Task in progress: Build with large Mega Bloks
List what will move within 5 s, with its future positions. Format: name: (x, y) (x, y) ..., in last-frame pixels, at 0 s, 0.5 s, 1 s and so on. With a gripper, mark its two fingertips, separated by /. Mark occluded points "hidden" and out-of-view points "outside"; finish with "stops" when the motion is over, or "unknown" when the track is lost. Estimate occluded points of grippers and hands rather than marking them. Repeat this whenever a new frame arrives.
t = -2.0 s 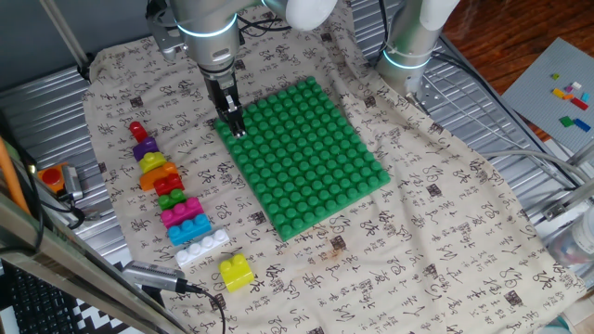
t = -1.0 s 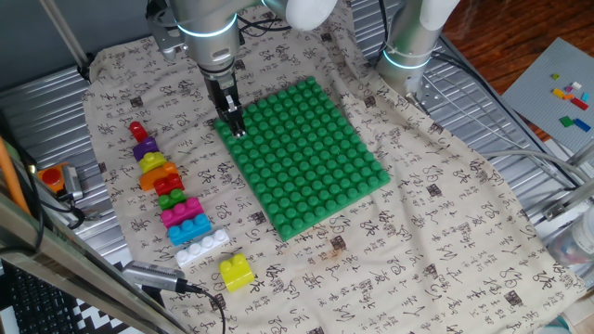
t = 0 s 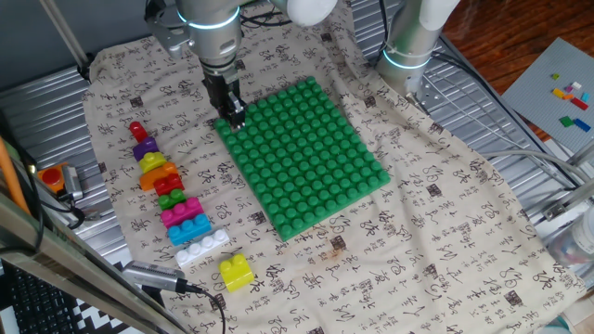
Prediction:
gripper: (235, 129)/(223, 115) (230, 124)/(228, 122) (228, 122)/(228, 122) (207, 111)/(207, 111) (179, 104)/(179, 104) (174, 103)/(174, 103) (174, 103)/(174, 103) (175, 103)/(175, 103) (173, 101)/(173, 101) (155, 100)/(152, 97) (146, 105)/(141, 100)

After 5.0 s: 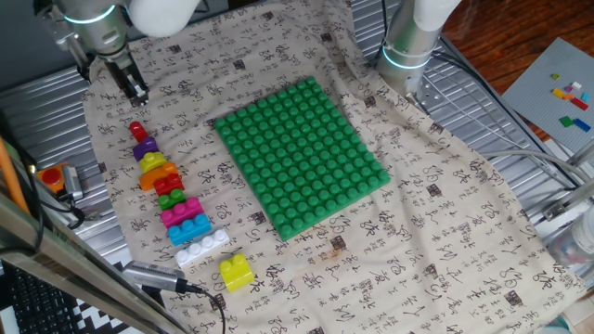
gripper: (144, 106)/(140, 101) (144, 111)/(139, 106) (142, 114)/(138, 110) (144, 115)/(137, 107) (143, 117)/(136, 107) (137, 119)/(133, 113) (138, 124)/(131, 114) (139, 129)/(132, 119) (141, 132)/(134, 122) stops

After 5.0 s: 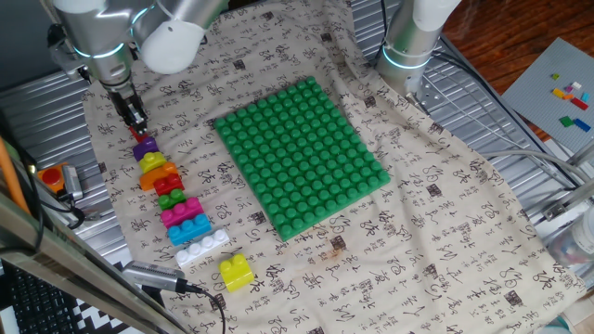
small red block: (138, 132) (137, 128) (143, 117) (155, 110) (160, 110) (160, 110) (161, 111) (169, 111) (193, 111) (207, 114) (212, 116)
gripper: (142, 134)/(135, 125) (139, 130)/(134, 123) (145, 115)/(139, 108) (160, 112)/(155, 105) (162, 111)/(156, 104) (162, 111)/(157, 104) (162, 111)/(156, 104) (171, 111)/(165, 104) (195, 113)/(189, 106) (211, 113)/(205, 106) (213, 116)/(208, 108)

